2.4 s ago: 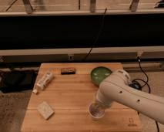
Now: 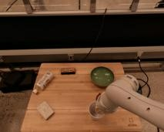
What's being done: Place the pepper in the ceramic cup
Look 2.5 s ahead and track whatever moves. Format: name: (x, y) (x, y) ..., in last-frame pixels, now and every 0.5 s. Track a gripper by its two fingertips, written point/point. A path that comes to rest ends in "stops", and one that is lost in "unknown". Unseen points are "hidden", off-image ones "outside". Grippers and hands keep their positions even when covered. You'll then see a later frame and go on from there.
red pepper: (99, 103) (99, 106) (98, 109) (97, 111) stops
robot's right gripper: (99, 113)/(98, 112) (100, 116)/(99, 116) (103, 122)/(93, 119) (107, 125)/(85, 121) (108, 125)/(87, 121) (112, 122)/(91, 116)

